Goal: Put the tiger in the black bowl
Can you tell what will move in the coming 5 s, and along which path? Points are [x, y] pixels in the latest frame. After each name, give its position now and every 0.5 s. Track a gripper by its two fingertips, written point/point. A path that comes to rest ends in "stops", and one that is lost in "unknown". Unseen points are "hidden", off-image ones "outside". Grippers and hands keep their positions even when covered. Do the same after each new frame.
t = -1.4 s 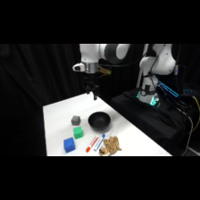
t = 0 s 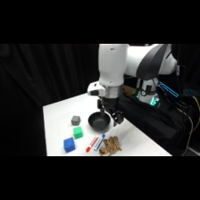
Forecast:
plush tiger toy: [110, 146] [110, 146] [110, 146] [110, 146] [108, 146] [106, 144] [101, 127] [97, 113] [98, 116] [100, 119] [101, 121]
black robot gripper: [102, 116]/[115, 126] [107, 130]/[120, 142] [107, 140]/[120, 151] [105, 142]/[116, 152] [106, 143]/[113, 149] [106, 142]/[109, 145] [102, 125]/[104, 128] [99, 112]/[102, 114] [99, 113]/[103, 116] [99, 114]/[104, 118] [98, 111]/[104, 116]

